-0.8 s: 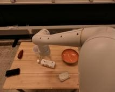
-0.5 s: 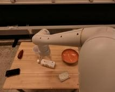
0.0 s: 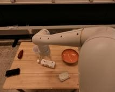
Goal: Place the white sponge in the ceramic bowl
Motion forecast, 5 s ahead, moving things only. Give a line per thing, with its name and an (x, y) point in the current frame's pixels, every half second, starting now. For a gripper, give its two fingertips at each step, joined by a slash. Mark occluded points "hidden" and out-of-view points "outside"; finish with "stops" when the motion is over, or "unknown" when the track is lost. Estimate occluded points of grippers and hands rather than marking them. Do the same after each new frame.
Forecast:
robot's right gripper: (40, 60)/(51, 59) (40, 60)/(51, 59) (41, 60)/(52, 59) (43, 61)/(54, 60) (46, 62)/(57, 62) (51, 65)/(61, 65) (53, 67)/(64, 68) (54, 68)/(65, 69) (55, 69)/(65, 71) (55, 70)/(65, 71) (59, 71)/(63, 71)

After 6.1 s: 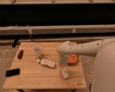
white sponge: (65, 74) (65, 74) (65, 74) (66, 74) (66, 75) (66, 74) (67, 71) (66, 66) (67, 62) (68, 60) (69, 56)
robot's right gripper: (59, 67)/(64, 68) (55, 71)/(67, 71) (55, 72)/(68, 72) (56, 72)/(69, 72) (60, 72)/(70, 72) (63, 71)/(66, 71) (64, 68)/(65, 68) (63, 64)/(64, 64) (64, 59)/(65, 59) (65, 58)/(66, 58) (66, 54)/(67, 54)

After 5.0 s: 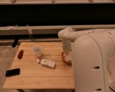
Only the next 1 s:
robot's right gripper: (66, 54)/(67, 54) (62, 53)/(70, 53) (59, 53)/(73, 52)

